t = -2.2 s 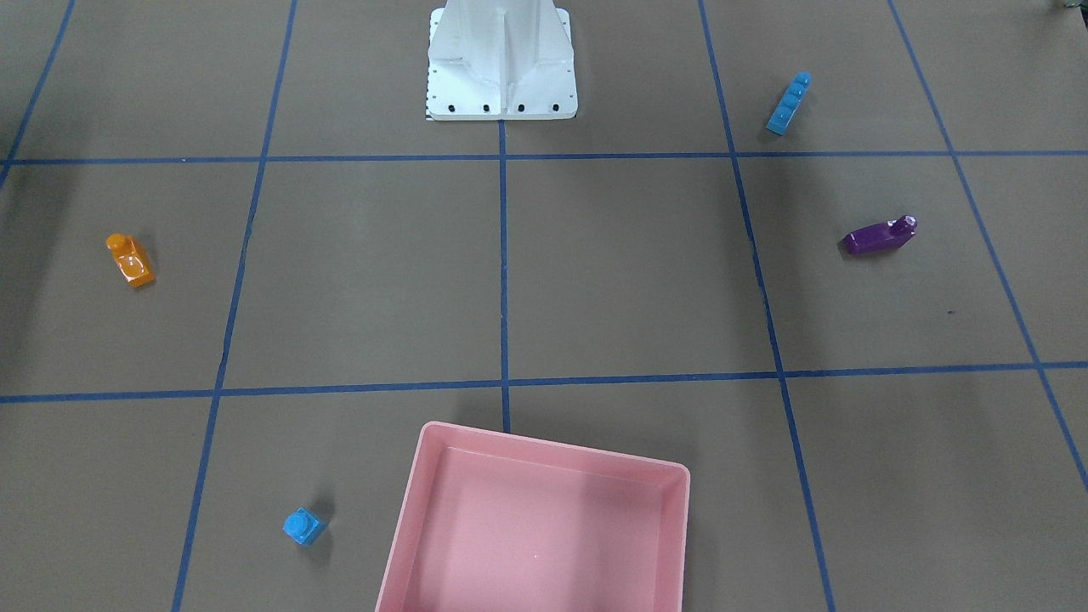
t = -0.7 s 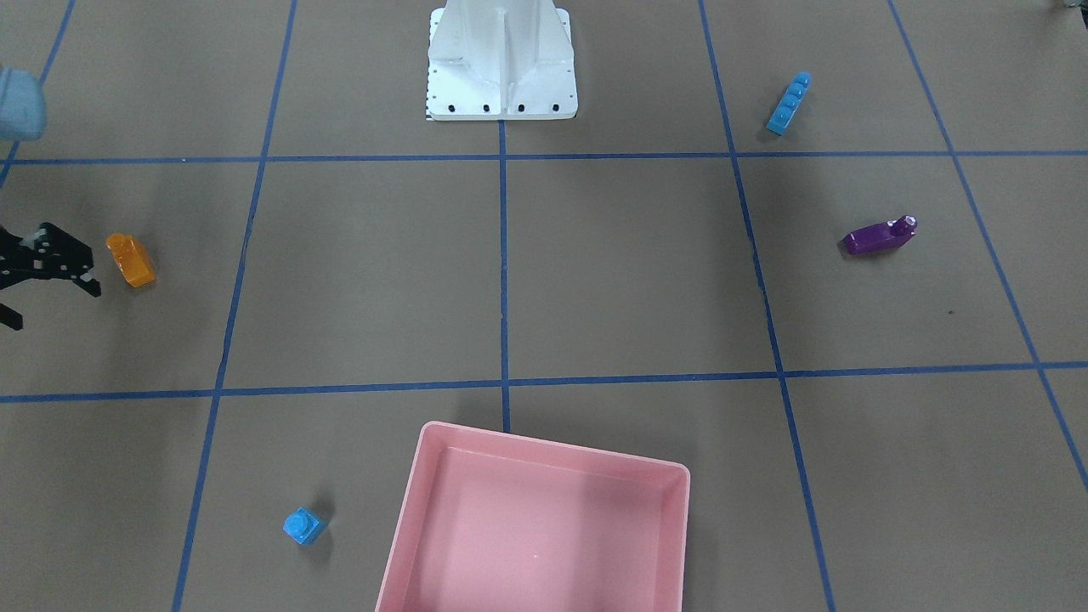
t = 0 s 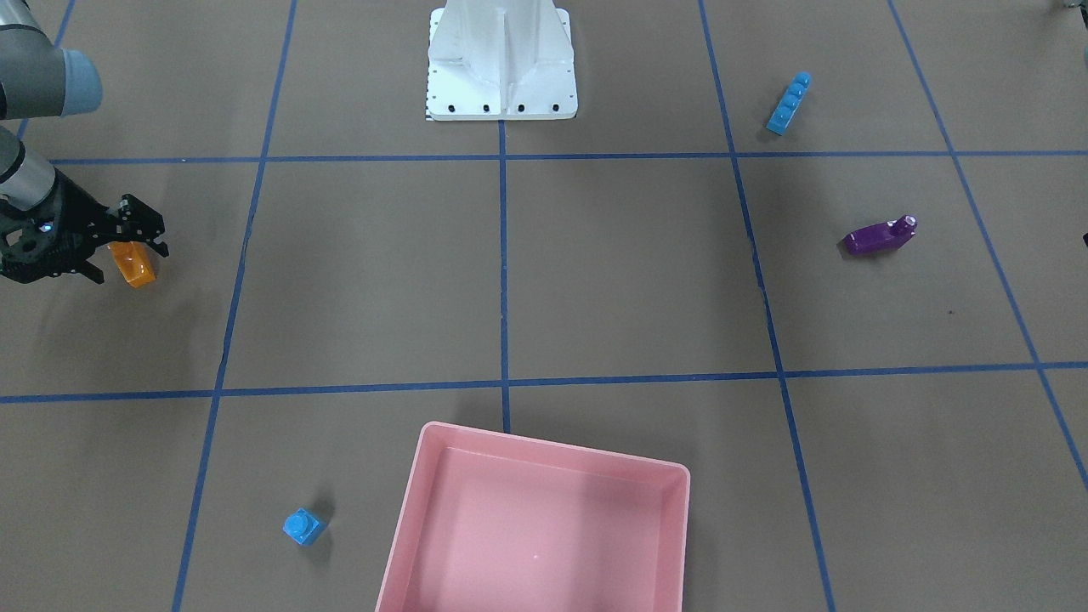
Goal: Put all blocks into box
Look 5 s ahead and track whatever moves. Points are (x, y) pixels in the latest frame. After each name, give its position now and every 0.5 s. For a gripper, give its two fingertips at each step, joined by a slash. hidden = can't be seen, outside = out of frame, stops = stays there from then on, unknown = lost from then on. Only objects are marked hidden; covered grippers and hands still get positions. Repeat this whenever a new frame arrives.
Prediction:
orange block: (131, 260) (131, 260) (131, 260) (131, 260) (131, 260) (131, 260) (132, 259) (139, 264) (150, 273) (161, 282) (177, 289)
robot's left gripper: outside outside outside outside outside outside outside/(1044, 235) (1046, 230)/(989, 190) (970, 224)/(930, 180) (931, 232)/(896, 189) (911, 251)/(877, 209)
robot's right gripper: (168, 256)/(108, 280) (174, 240)/(117, 262) (149, 239)/(90, 259) (167, 243)/(107, 262) (165, 249)/(121, 263) (148, 254)/(126, 261) (146, 246)/(124, 255) (149, 263)/(124, 271) (164, 277)/(139, 284) (177, 275)/(151, 282) (183, 273)/(158, 280)

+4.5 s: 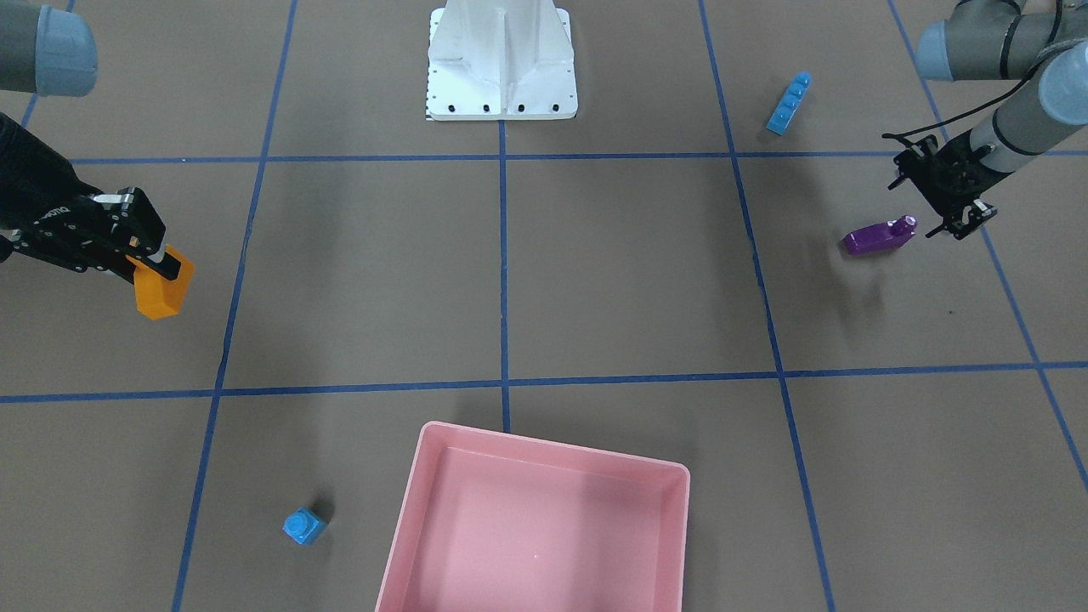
orange block: (161, 282) (178, 289) (194, 296) (219, 310) (334, 392) (445, 472) (464, 502) (484, 532) (490, 541) stops
purple block: (879, 236) (876, 235) (873, 234) (868, 232) (840, 225) (811, 219) (777, 244) (743, 270) (680, 368) (619, 470) (593, 499)
robot's left gripper: (930, 233)/(895, 190) (911, 251)/(877, 209) (898, 247)/(873, 220) (875, 231)/(859, 217) (836, 207)/(819, 193) (819, 219)/(801, 204) (806, 241)/(787, 226) (757, 258)/(735, 245) (681, 347)/(655, 337) (608, 475)/(578, 469) (566, 514)/(536, 512)
robot's right gripper: (177, 275)/(151, 282) (183, 273)/(158, 280) (191, 272)/(166, 279) (232, 299)/(205, 307) (362, 379)/(331, 386) (462, 457)/(432, 465) (490, 499)/(450, 509) (496, 485)/(405, 499) (338, 450)/(238, 467) (202, 450)/(104, 473) (229, 476)/(141, 501)

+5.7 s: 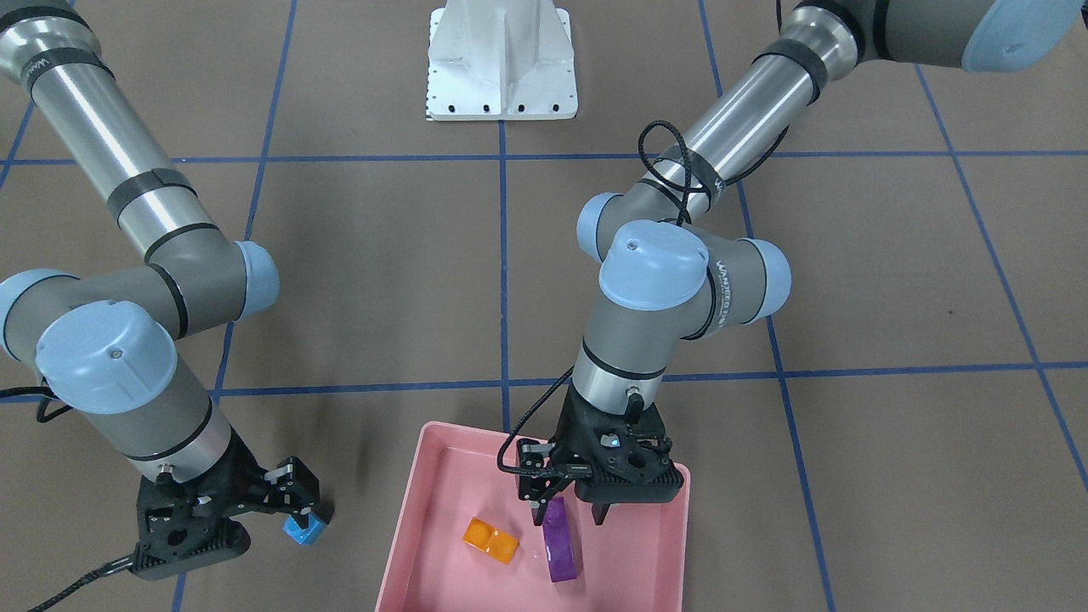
small blue block: (304, 527) (304, 527) (304, 527) hidden hidden hidden (303, 568) hidden hidden hidden (532, 520)
robot's left gripper: (590, 520)/(543, 520) (607, 515)/(531, 515) (606, 515)/(530, 515) (604, 514)/(527, 514) (603, 515)/(525, 514) (595, 512)/(516, 510) (615, 480)/(531, 477) (775, 387)/(698, 376) (884, 266)/(812, 252) (916, 208)/(848, 195) (892, 168)/(831, 151)
robot's right gripper: (303, 522)/(222, 545) (350, 528)/(276, 553) (339, 532)/(265, 556) (325, 537)/(274, 554) (319, 540)/(292, 549) (295, 562)/(265, 572) (318, 577)/(286, 586) (380, 592)/(346, 601) (463, 575)/(430, 584) (523, 542)/(459, 558) (533, 535)/(446, 554)

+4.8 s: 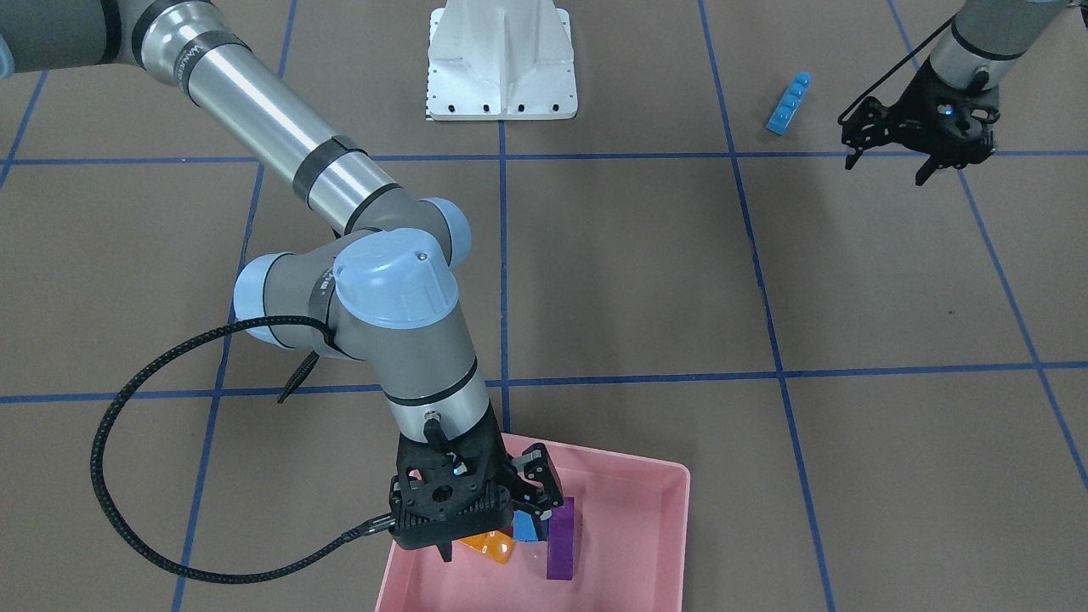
long blue block: (789, 104) (789, 104) (789, 104) (789, 104) hidden hidden hidden hidden (763, 119) (771, 147) (780, 175)
robot's left gripper: (913, 181)/(849, 166) (863, 145)/(808, 125) (841, 112)/(793, 89) (822, 96)/(776, 75) (812, 97)/(766, 77) (810, 112)/(768, 95) (798, 110)/(780, 104) (802, 79)/(785, 71) (774, 97)/(755, 89) (773, 158)/(751, 149) (791, 198)/(768, 189)
robot's right gripper: (537, 536)/(452, 555) (497, 532)/(406, 550) (434, 502)/(344, 520) (358, 450)/(274, 468) (271, 418)/(190, 439) (191, 400)/(110, 425) (167, 398)/(85, 425) (126, 377)/(46, 402) (86, 334)/(14, 353) (2, 295)/outside outside

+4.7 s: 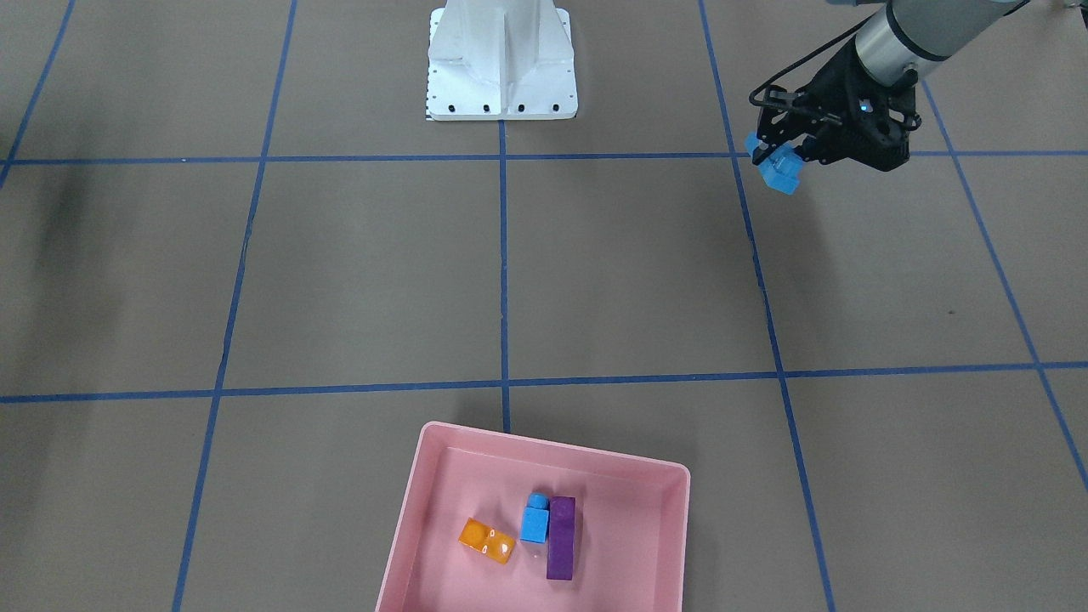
long blue block: (775, 163) (782, 181) (790, 198) (789, 215) (785, 231) (779, 249) (760, 301) (712, 385) (645, 491) (578, 507) (512, 506)
robot's left gripper: (779, 172)/(757, 163) (795, 207)/(772, 199) (795, 214)/(771, 206) (797, 215)/(774, 206) (799, 221)/(775, 213) (785, 259)/(759, 251) (763, 315)/(735, 307) (732, 365)/(702, 358) (654, 485)/(622, 482) (581, 523)/(551, 524) (577, 500)/(506, 502)

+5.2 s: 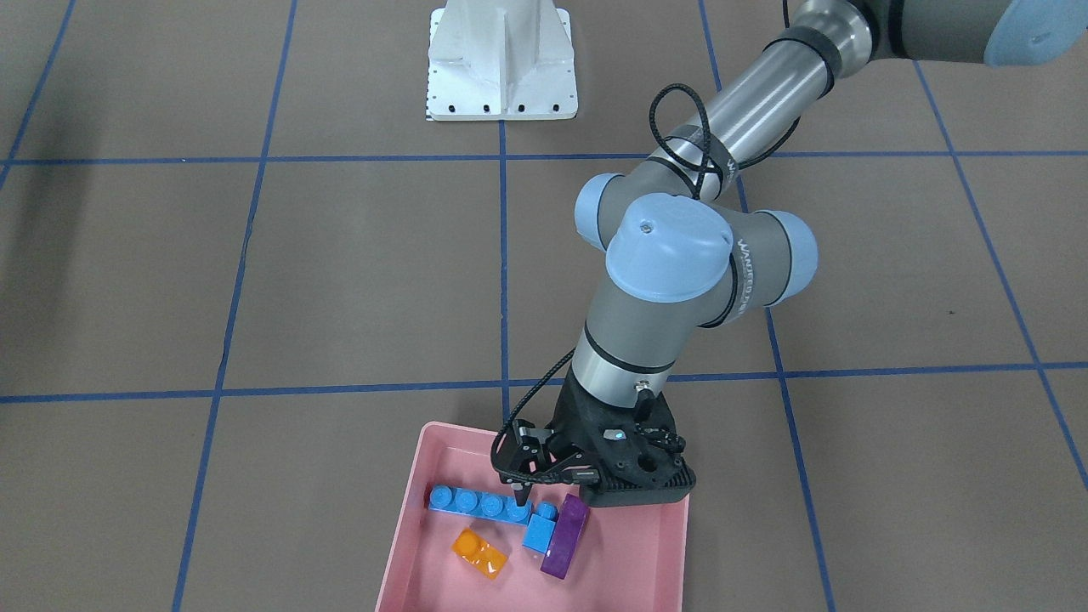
green block: hidden (8, 284) (117, 326) (316, 403) (480, 466) (508, 477) (516, 478) stops
robot's left gripper: (605, 494)/(526, 498) (773, 471)/(704, 484) (943, 434)/(879, 443) (1041, 414)/(972, 418) outside/(1016, 407) outside/(1071, 391) outside outside outside outside outside
robot's right gripper: outside outside (173, 309)/(143, 320) (407, 389)/(375, 396) (500, 464)/(470, 468) (526, 470)/(480, 474) (527, 467)/(443, 474) (357, 422)/(271, 435) (127, 388)/(32, 413) outside outside

